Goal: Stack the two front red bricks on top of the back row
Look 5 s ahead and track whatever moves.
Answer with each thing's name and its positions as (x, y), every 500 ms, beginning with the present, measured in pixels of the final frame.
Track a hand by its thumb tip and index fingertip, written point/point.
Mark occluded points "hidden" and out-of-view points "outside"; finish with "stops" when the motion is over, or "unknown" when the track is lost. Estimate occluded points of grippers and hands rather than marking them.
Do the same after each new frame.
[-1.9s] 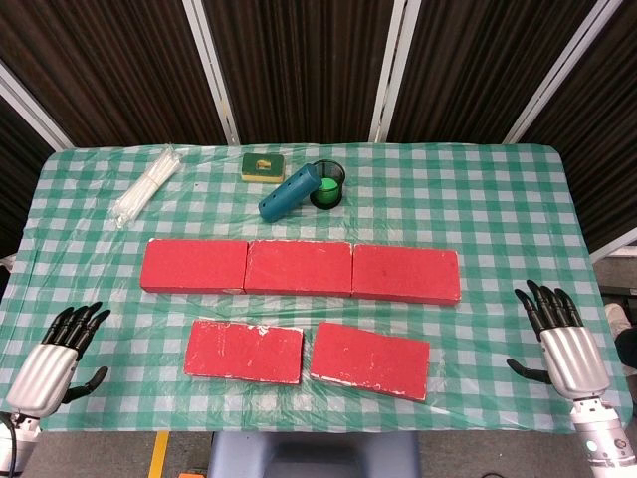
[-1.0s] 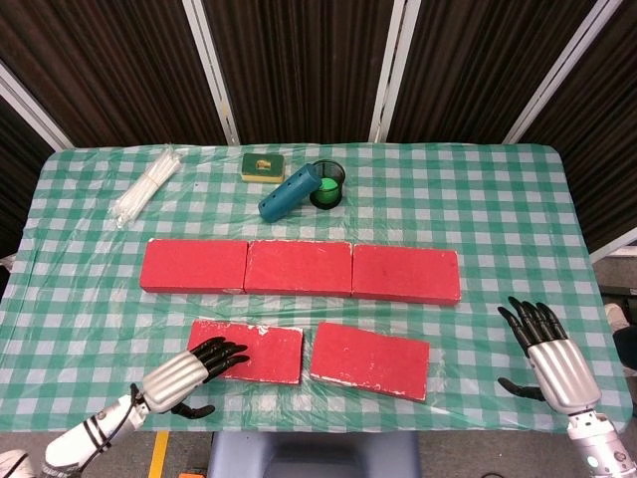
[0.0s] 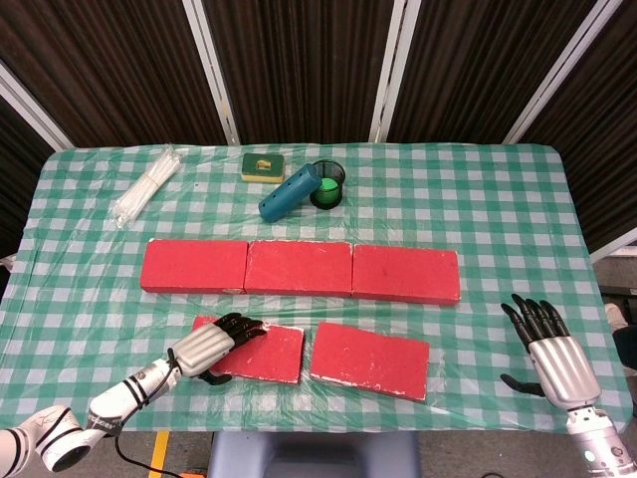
red brick with chipped edges: (245, 350) (244, 346) (241, 340) (231, 329) (241, 280) (259, 264) (267, 262) (262, 263) (258, 262) stops
left robot hand: (232, 376)/(267, 332) (229, 372)/(262, 325) (226, 367)/(257, 317) (218, 358)/(247, 306) (231, 311)/(252, 257) (251, 293)/(273, 241) (257, 289)/(281, 239) (253, 288)/(276, 239) (249, 287)/(272, 237) stops
right robot hand: (502, 375)/(502, 304) (499, 375)/(499, 304) (498, 376)/(498, 305) (497, 376)/(496, 306) (499, 373)/(499, 303) (508, 369)/(511, 299) (511, 368)/(514, 297) (511, 367)/(515, 296) (512, 366)/(518, 295) stops

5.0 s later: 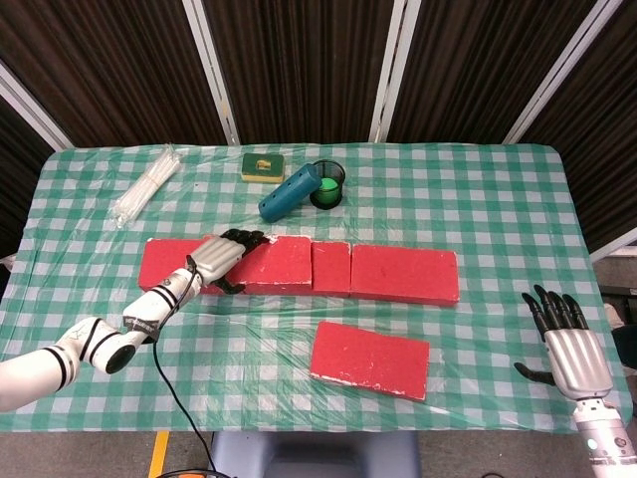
red brick with chipped edges: (370, 361) (370, 361) (370, 361) (370, 361) (370, 359) (370, 356) (368, 336) (376, 273) (387, 245) (384, 258) (379, 264)
left robot hand: (245, 286)/(269, 239) (242, 286)/(268, 236) (182, 327)/(200, 274) (135, 358)/(145, 304) (132, 356)/(141, 301) (131, 353)/(139, 299) (129, 353)/(138, 300) (132, 349)/(143, 297) (133, 342)/(142, 291) stops
right robot hand: (516, 364)/(523, 294) (511, 366)/(517, 295) (459, 387)/(456, 316) (404, 402)/(397, 331) (384, 396)/(378, 329) (381, 389)/(375, 325) (385, 371)/(375, 306) (396, 308)/(383, 242) (402, 276)/(390, 215) (398, 286)/(385, 229) (393, 290)/(379, 235)

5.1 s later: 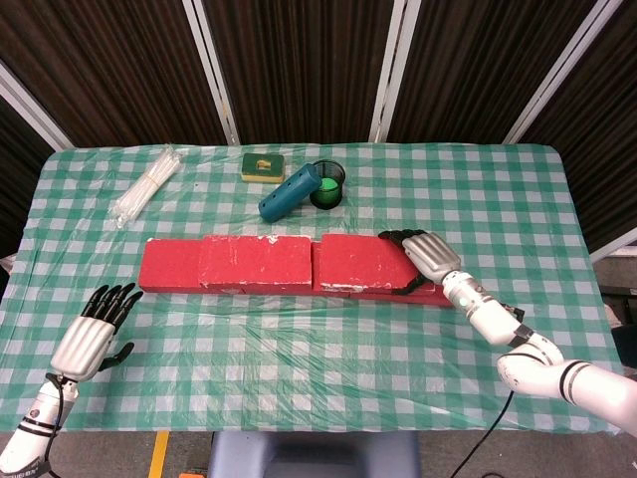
red brick with chipped edges: (378, 265) (374, 264) (370, 265) (369, 266) (368, 267) stops
right robot hand: (392, 291)/(378, 235) (388, 291)/(376, 235) (384, 293)/(374, 236) (383, 294)/(373, 238) (382, 293)/(371, 233) (384, 294)/(372, 234) (427, 294)/(422, 228) (443, 279)/(437, 237) (432, 271)/(426, 244) (430, 270)/(424, 242) (456, 302)/(457, 249)

